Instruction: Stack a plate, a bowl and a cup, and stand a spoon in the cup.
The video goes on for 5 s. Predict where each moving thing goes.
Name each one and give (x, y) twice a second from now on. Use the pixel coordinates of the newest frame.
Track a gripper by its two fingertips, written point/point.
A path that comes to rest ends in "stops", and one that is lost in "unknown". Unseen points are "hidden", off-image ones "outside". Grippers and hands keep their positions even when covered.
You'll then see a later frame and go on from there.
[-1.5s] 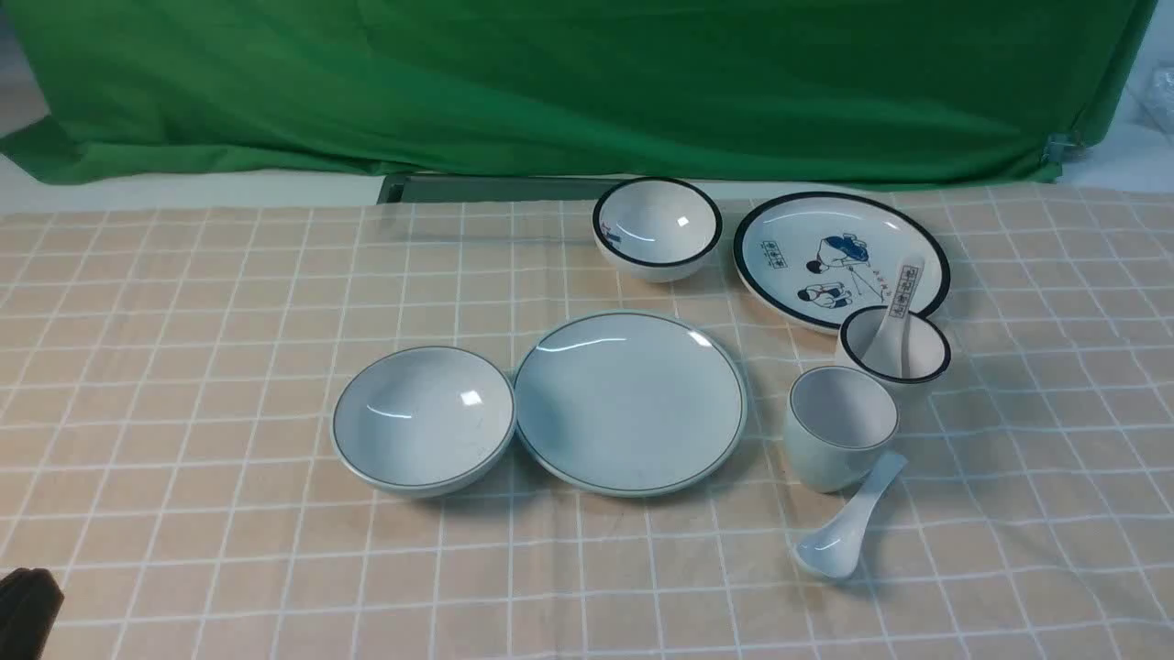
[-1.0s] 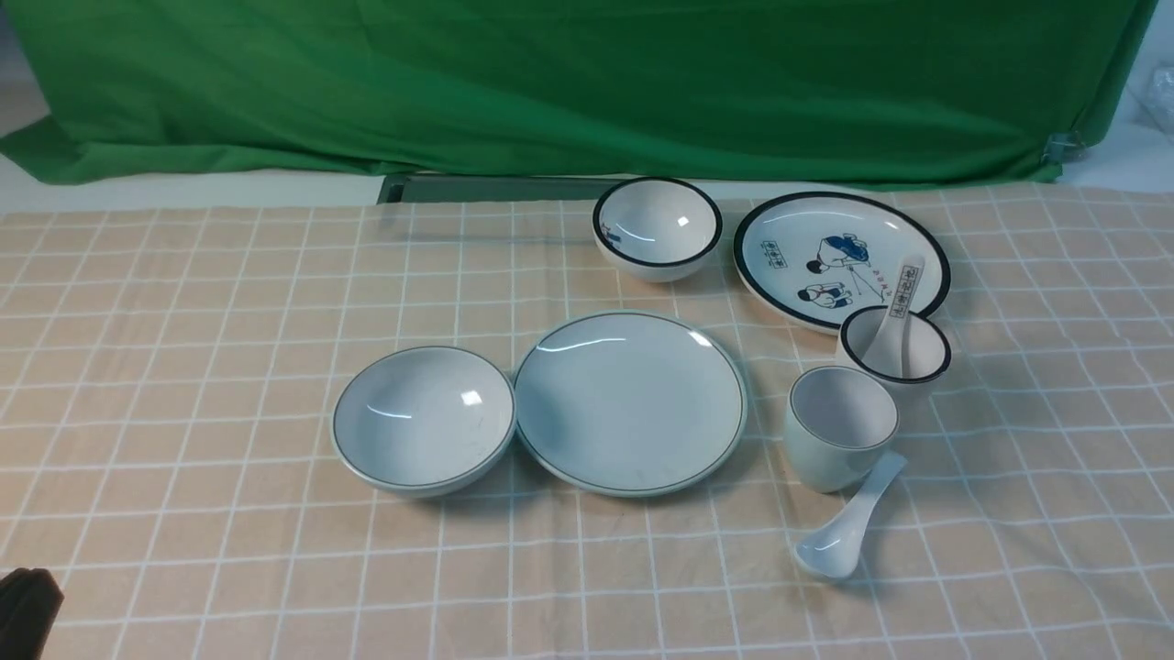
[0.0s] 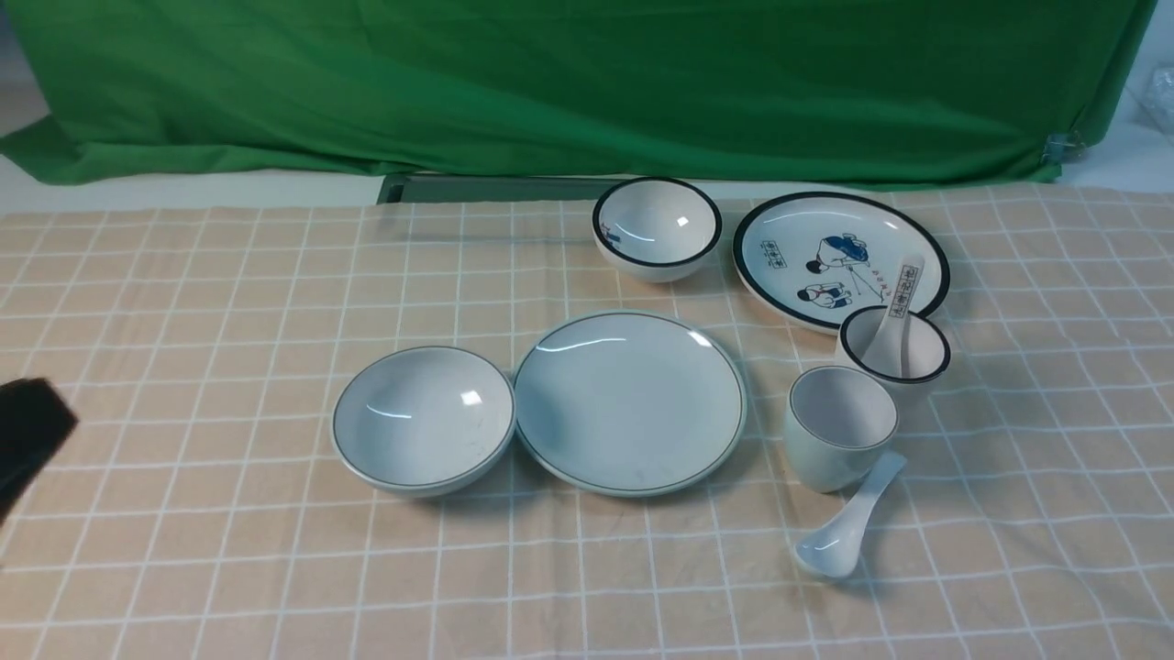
plain pale bowl: (424, 420) (424, 420) (424, 420) (417, 419) (439, 405) (626, 362) (636, 374) (644, 383) stops
plain pale cup: (840, 427) (840, 427) (840, 427) (840, 427) (840, 427) (840, 427) (840, 427) (840, 427) (842, 429) (818, 403) (664, 376)
robot's left gripper: (47, 397)/(48, 397) (382, 413)/(383, 414) (416, 481)/(434, 501) (427, 465)/(456, 506) (463, 443)/(465, 446) (658, 436)/(660, 440) (651, 443)/(666, 483) (630, 309)/(641, 321) (350, 416)/(350, 416) (266, 456)/(267, 456) (268, 475)/(268, 475)
robot's right gripper: outside outside outside (1122, 533)/(1140, 527) (1111, 559)/(1130, 552) (1106, 591)/(1128, 582) (1088, 606)/(1136, 585) (958, 475)/(991, 453) (792, 441)/(839, 416) (767, 426)/(777, 420) (618, 385)/(628, 379)

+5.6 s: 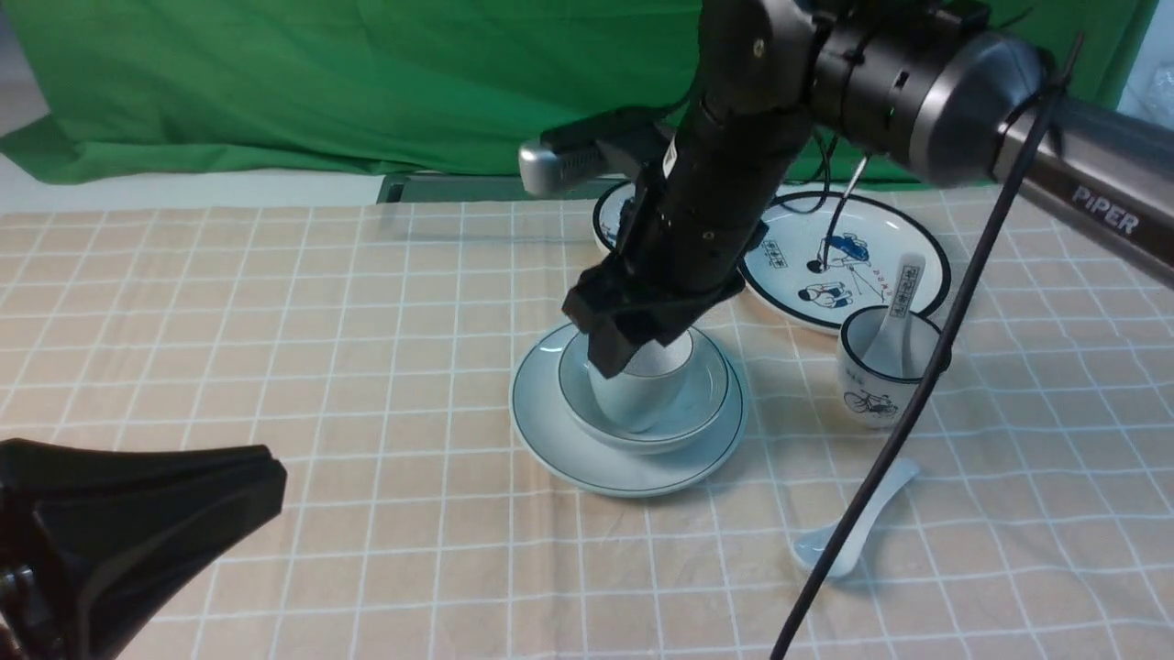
plain pale ceramic spoon: (851, 524) (851, 524) (871, 533) (892, 541) (897, 486) (648, 238) (638, 281) (632, 306) stops
robot's left gripper: (269, 479)/(269, 479) (268, 473)/(269, 473) (268, 469)/(269, 470) (268, 469)/(269, 470) (267, 468)/(267, 468) (267, 474)/(268, 475) (267, 476)/(268, 477) (238, 453)/(238, 454) (150, 555)/(150, 556) (251, 649)/(252, 650) outside
robot's right gripper: (597, 361)/(651, 333) (895, 434)/(925, 424) (869, 463)/(930, 478) (870, 488)/(908, 494) (819, 363)/(843, 359) (632, 166)/(655, 162) (615, 228)/(643, 222) (628, 204)/(683, 191) (1008, 467)/(1011, 465) (1138, 510)/(1146, 506) outside

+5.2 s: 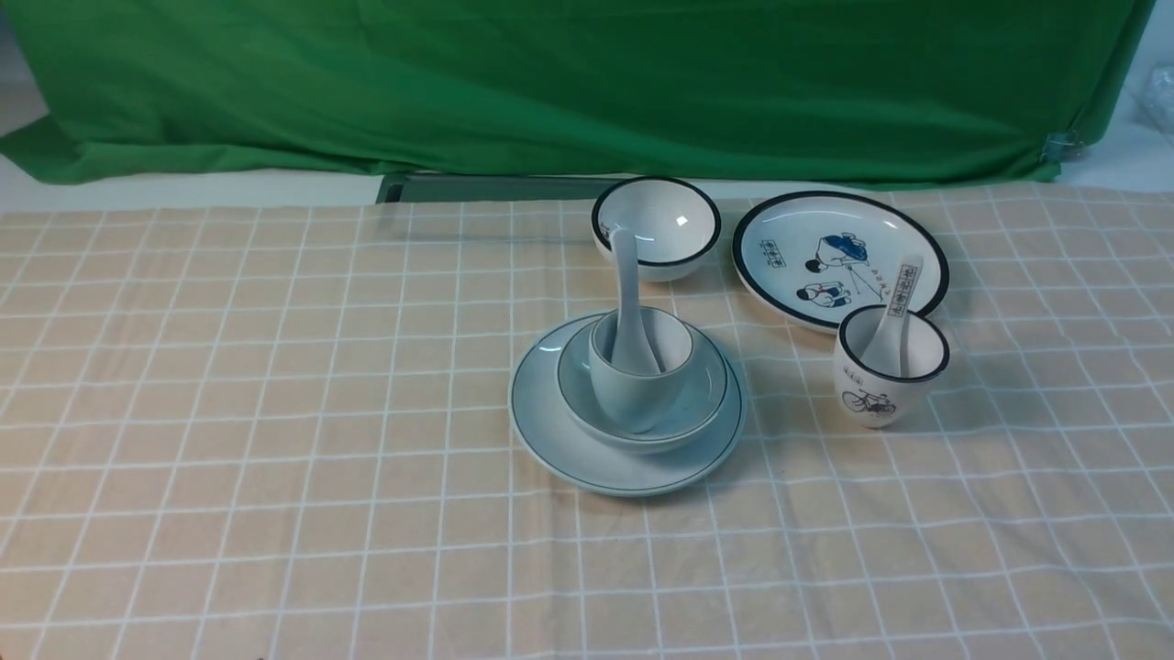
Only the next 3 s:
robot's left gripper: outside outside outside (141, 544)/(141, 545) (41, 582)/(42, 582) stops

